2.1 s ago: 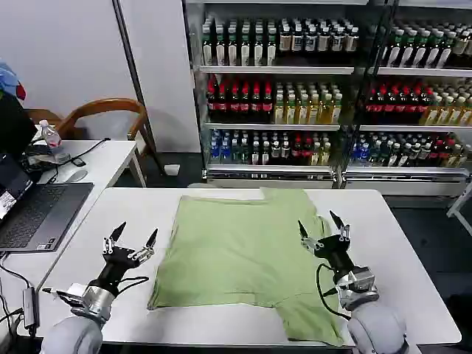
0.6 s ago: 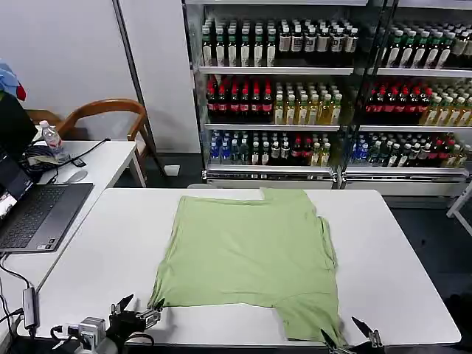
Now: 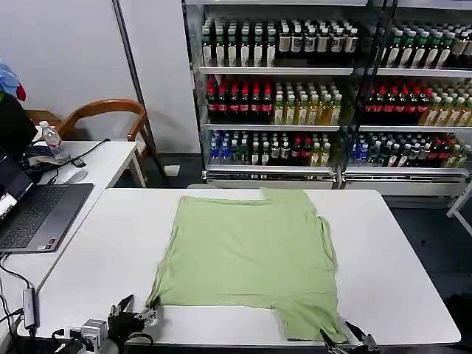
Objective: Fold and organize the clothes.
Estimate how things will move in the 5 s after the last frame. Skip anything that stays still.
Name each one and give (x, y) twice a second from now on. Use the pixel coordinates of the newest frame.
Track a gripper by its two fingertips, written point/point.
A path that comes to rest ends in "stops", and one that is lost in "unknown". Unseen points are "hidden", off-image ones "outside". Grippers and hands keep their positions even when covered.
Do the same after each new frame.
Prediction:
light green shirt: (252, 257) (251, 257) (250, 251) (249, 244) (248, 236) (248, 231) stops
robot's left gripper: (145, 299)/(147, 299) (151, 298)/(152, 298) (156, 282)/(158, 282) (157, 252)/(158, 252) (162, 236)/(163, 236) (163, 236)/(164, 236) (155, 234)/(176, 234) (143, 235)/(166, 236) (159, 250)/(162, 250) (165, 253)/(166, 253) (171, 254)/(172, 254)
robot's right gripper: (333, 330)/(333, 330) (327, 327)/(327, 327) (328, 292)/(328, 292) (323, 254)/(323, 254) (311, 234)/(311, 234) (310, 223)/(310, 223) (299, 225)/(321, 219) (310, 234)/(333, 229) (321, 254)/(322, 254) (319, 263)/(319, 263) (322, 263)/(322, 263)

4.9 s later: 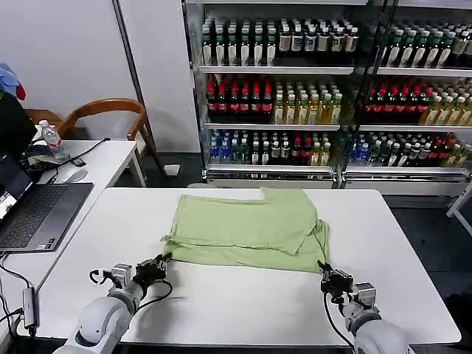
light green shirt: (248, 230) (251, 235) (252, 251) (251, 263) (249, 266) (248, 269) stops
robot's left gripper: (169, 254)/(170, 254) (169, 258)/(170, 258) (158, 276)/(159, 276) (139, 288)/(164, 293) (135, 284)/(161, 292) (144, 246)/(169, 252) (154, 224)/(176, 230) (163, 219)/(184, 224) (166, 219)/(186, 223) (174, 224)/(175, 224) (179, 226)/(180, 226)
robot's right gripper: (321, 263)/(321, 263) (328, 268)/(328, 268) (336, 286)/(336, 286) (325, 305)/(347, 300) (323, 297)/(352, 291) (318, 243)/(343, 240) (295, 212)/(317, 211) (286, 201)/(306, 200) (284, 204)/(303, 203) (290, 206)/(290, 206) (288, 205)/(288, 205)

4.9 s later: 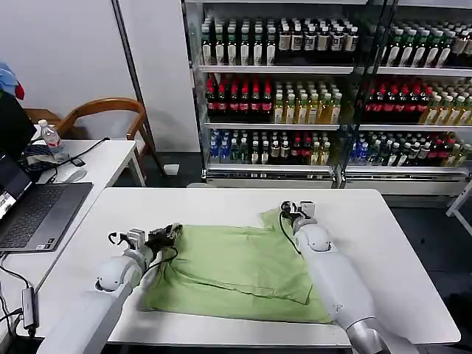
light green shirt: (248, 270) (248, 271) (247, 274) (247, 279) (247, 284) (247, 287) (248, 289) (249, 289) (244, 288) (214, 284) (186, 279)
robot's left gripper: (178, 225)/(179, 226) (180, 223)/(181, 223) (172, 228)/(173, 228) (168, 232)/(169, 233) (166, 248)/(167, 248) (154, 258)/(176, 264) (150, 261)/(174, 266) (163, 276)/(164, 276) (168, 279)/(169, 279) (140, 268)/(142, 268) (95, 246)/(97, 246)
robot's right gripper: (288, 205)/(288, 205) (293, 202)/(293, 202) (305, 211)/(305, 211) (312, 225)/(312, 225) (322, 248)/(322, 248) (315, 266)/(341, 262) (324, 264)/(351, 259) (328, 260)/(357, 255) (328, 260)/(358, 255) (329, 254)/(358, 249) (330, 249)/(360, 244)

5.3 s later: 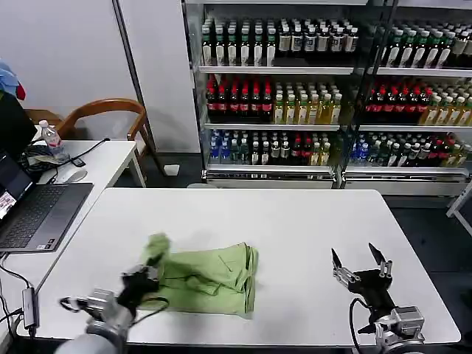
light green shirt: (201, 280) (209, 279) (212, 279) (212, 281) (212, 281) (212, 281) (213, 281) (203, 277) (176, 268) (94, 258) (97, 260)
robot's left gripper: (154, 251)/(155, 251) (213, 257)/(214, 257) (220, 250)/(245, 258) (217, 237)/(243, 246) (162, 256)/(187, 258) (158, 268)/(182, 268) (174, 274)/(176, 274) (180, 273)/(181, 273) (149, 249)/(150, 249) (56, 228)/(57, 228) (93, 237)/(95, 237)
robot's right gripper: (336, 250)/(367, 246) (342, 254)/(374, 250) (342, 255)/(374, 250) (338, 252)/(370, 247) (334, 248)/(365, 243) (332, 247)/(363, 243) (332, 247)/(362, 242) (330, 248)/(361, 243) (325, 246)/(355, 241) (315, 240)/(344, 234) (318, 243)/(347, 238)

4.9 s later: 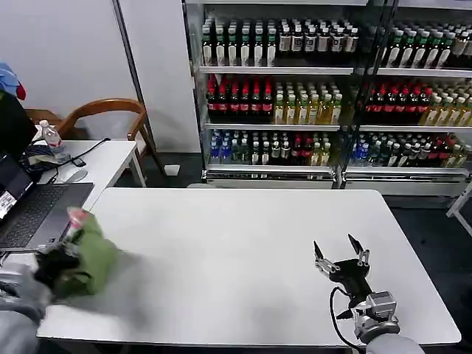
light green shirt: (83, 258) (150, 269) (174, 269) (183, 268) (183, 268) (185, 268) (200, 263) (230, 253) (246, 249) stops
robot's left gripper: (70, 224)/(72, 224) (182, 258)/(184, 259) (195, 237)/(221, 242) (171, 216)/(199, 222) (99, 215)/(130, 220) (81, 219)/(113, 223) (82, 221)/(114, 225) (88, 219)/(120, 223) (88, 218)/(120, 222) (94, 217)/(126, 222) (106, 211)/(137, 217)
robot's right gripper: (317, 242)/(345, 237) (325, 242)/(354, 237) (330, 240)/(360, 235) (311, 237)/(339, 231) (228, 247)/(251, 234) (213, 261)/(231, 245) (233, 260)/(250, 244) (264, 257)/(282, 242) (279, 234)/(299, 222) (300, 206)/(323, 196) (330, 192)/(356, 186)

